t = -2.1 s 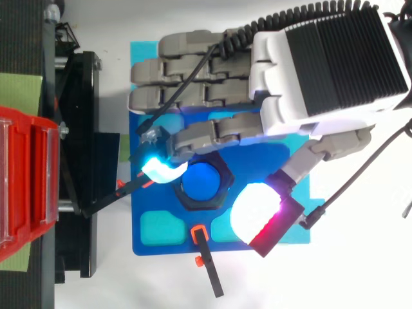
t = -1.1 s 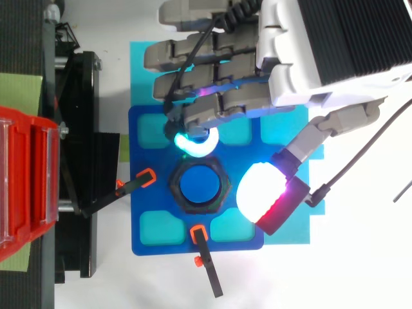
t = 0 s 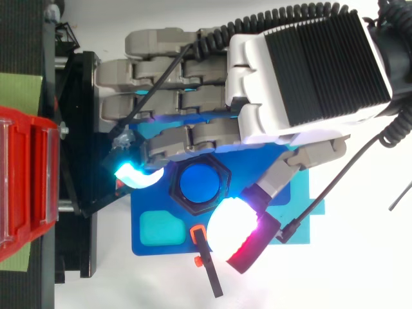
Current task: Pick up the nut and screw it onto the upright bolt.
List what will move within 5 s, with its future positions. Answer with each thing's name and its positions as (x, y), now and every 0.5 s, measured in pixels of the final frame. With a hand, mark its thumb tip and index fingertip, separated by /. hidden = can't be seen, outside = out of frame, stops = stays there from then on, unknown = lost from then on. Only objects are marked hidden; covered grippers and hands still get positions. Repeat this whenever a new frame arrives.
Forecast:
five-fingered robot hand: (223, 238)/(138, 179) (227, 232)/(161, 176) (235, 213)/(184, 160) (243, 194)/(207, 143) (246, 186)/(192, 132) (238, 204)/(135, 142) (226, 252)/(129, 190) (224, 269)/(135, 207) (225, 260)/(145, 200) (226, 251)/(155, 194) (228, 237)/(164, 182)

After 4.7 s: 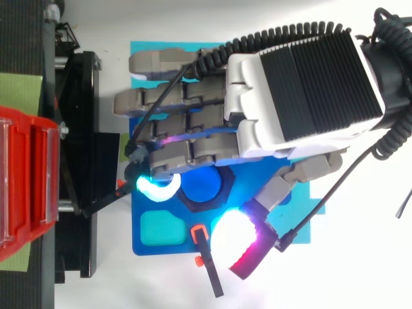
five-fingered robot hand: (226, 248)/(160, 192) (230, 230)/(166, 176) (234, 220)/(175, 166) (243, 203)/(193, 150) (241, 205)/(176, 147) (240, 208)/(158, 144) (238, 216)/(144, 149) (235, 241)/(144, 176) (237, 240)/(152, 176) (240, 228)/(164, 168) (243, 210)/(182, 154)

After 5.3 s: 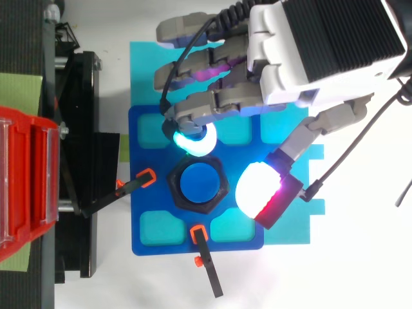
five-fingered robot hand: (249, 198)/(196, 147) (259, 178)/(206, 129) (249, 184)/(167, 124) (239, 216)/(152, 151) (237, 241)/(154, 176) (243, 232)/(162, 169) (254, 209)/(193, 152) (259, 197)/(209, 145) (250, 213)/(186, 155) (242, 229)/(163, 166) (238, 240)/(153, 173)

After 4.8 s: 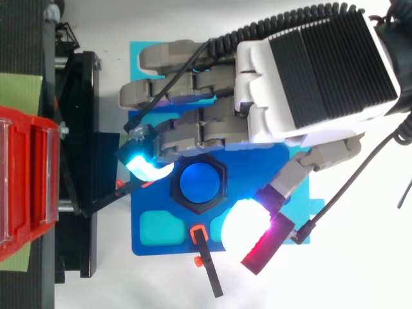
five-fingered robot hand: (236, 239)/(149, 172) (239, 241)/(160, 175) (245, 227)/(178, 161) (256, 203)/(211, 144) (267, 179)/(214, 124) (264, 185)/(175, 126) (252, 210)/(152, 151) (248, 228)/(157, 173) (250, 221)/(167, 166) (256, 209)/(186, 155) (262, 196)/(209, 145)

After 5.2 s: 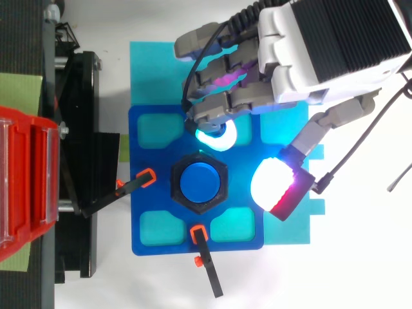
five-fingered robot hand: (264, 191)/(218, 142) (268, 187)/(182, 130) (245, 225)/(152, 161) (233, 243)/(144, 183) (232, 234)/(153, 176) (243, 212)/(175, 159) (253, 190)/(197, 143) (272, 176)/(197, 125) (302, 162)/(210, 104) (329, 142)/(244, 80) (359, 136)/(270, 74)

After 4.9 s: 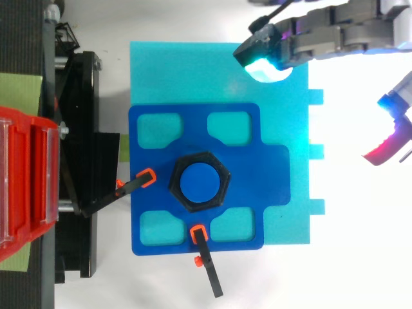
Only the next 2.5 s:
five-fingered robot hand: (358, 137)/(267, 73) (365, 130)/(282, 75) (362, 128)/(276, 71) (361, 129)/(275, 73) (362, 132)/(276, 78) (362, 133)/(277, 80)

